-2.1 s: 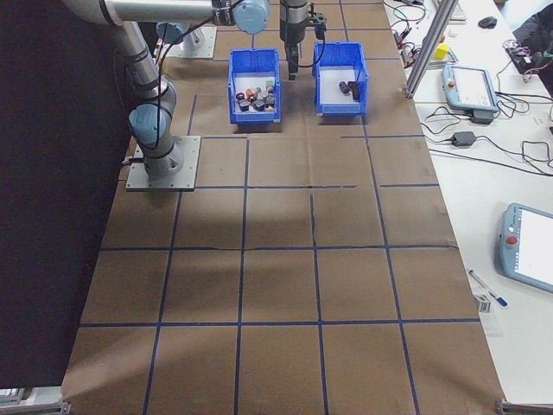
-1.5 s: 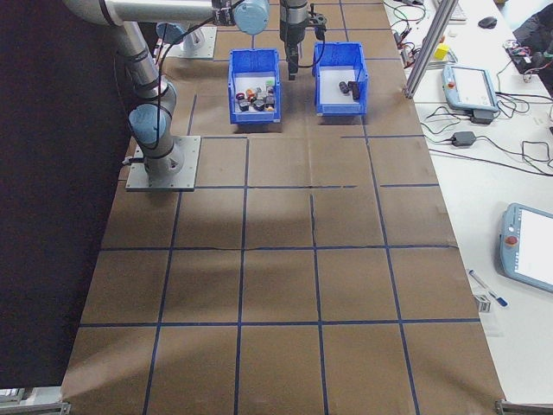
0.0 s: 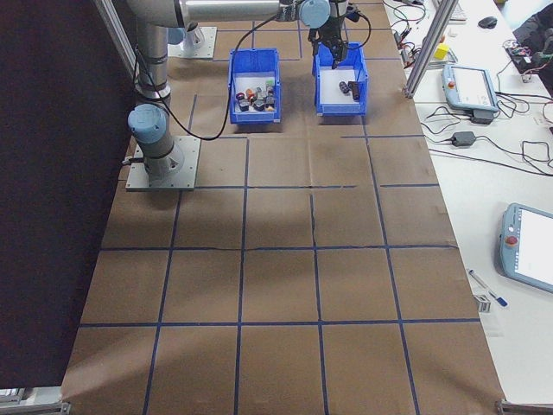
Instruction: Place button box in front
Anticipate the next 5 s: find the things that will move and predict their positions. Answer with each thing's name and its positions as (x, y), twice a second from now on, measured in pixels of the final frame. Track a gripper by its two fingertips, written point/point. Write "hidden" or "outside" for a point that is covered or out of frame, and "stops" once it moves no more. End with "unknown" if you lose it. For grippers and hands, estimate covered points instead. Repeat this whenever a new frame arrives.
blue bin with coloured buttons: (255, 87) (255, 87) (255, 87) (255, 87) (255, 87) (255, 87) (260, 87) (273, 76) (289, 57) (306, 49) (325, 59)
blue bin with dark cylinders: (340, 80) (340, 80) (340, 80) (340, 80) (340, 80) (340, 80) (348, 75) (356, 87) (365, 110) (362, 126) (343, 131)
right gripper: (335, 67)/(314, 54) (334, 55)/(309, 49) (332, 50)/(306, 50) (331, 58)/(305, 58) (329, 62)/(309, 62) (327, 66)/(314, 65) (329, 59)/(322, 59) (333, 71)/(328, 71) (339, 93)/(334, 93) (335, 108)/(329, 108) (315, 113)/(310, 113)
left gripper: outside outside (225, 28)/(249, 28) (227, 51)/(251, 51) (226, 62)/(249, 62) (224, 72)/(246, 72) (234, 75)/(244, 75) (247, 64)/(252, 64) (263, 42)/(267, 42) (280, 33)/(284, 33) (300, 44)/(304, 44)

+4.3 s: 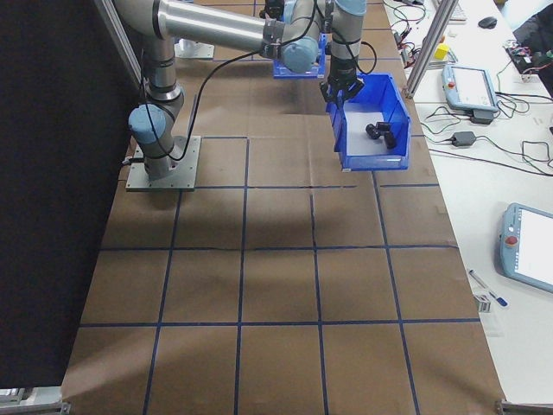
blue bin with coloured buttons: (299, 45) (318, 55) (337, 65) (345, 71) (343, 74) (341, 76) stops
blue bin with dark cylinders: (370, 124) (350, 129) (331, 134) (317, 137) (307, 137) (297, 137) (284, 130) (272, 116) (267, 102) (263, 90) (261, 92)
right gripper: (342, 106)/(337, 106) (323, 111)/(318, 111) (303, 116)/(298, 116) (289, 118)/(284, 118) (280, 118)/(275, 118) (270, 118)/(266, 118) (259, 113)/(254, 113) (247, 100)/(243, 100) (243, 87)/(239, 87) (240, 75)/(235, 75) (244, 73)/(232, 74)
left gripper: (272, 29)/(276, 29) (292, 40)/(296, 40) (312, 51)/(316, 51) (318, 49)/(324, 50) (310, 32)/(320, 37) (302, 15)/(316, 23) (298, 6)/(314, 16) outside outside outside outside

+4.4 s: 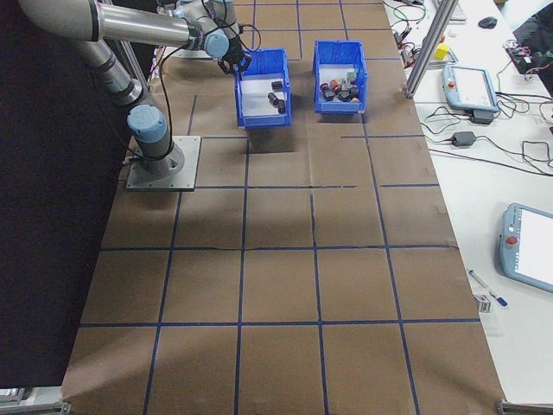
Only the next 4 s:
right gripper: (239, 75)/(235, 75) (244, 74)/(233, 74) (248, 72)/(230, 73) (255, 71)/(231, 71) (270, 71)/(246, 68) (284, 72)/(261, 65) (287, 79)/(280, 70) (289, 83)/(292, 73) (289, 83)/(293, 73)

